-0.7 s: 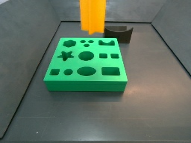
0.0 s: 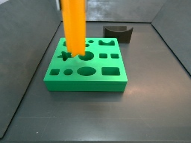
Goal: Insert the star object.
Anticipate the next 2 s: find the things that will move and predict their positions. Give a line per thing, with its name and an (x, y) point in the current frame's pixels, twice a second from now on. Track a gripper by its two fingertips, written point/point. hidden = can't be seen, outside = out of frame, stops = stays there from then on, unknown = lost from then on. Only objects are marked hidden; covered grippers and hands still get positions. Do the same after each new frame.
orange star peg: (74, 23) (68, 33) (65, 34) (63, 32) (63, 35)
gripper: (82, 8)/(65, 8) (73, 23)/(59, 22) (70, 23)/(56, 22) (68, 21)/(55, 21) (68, 25)/(54, 26)

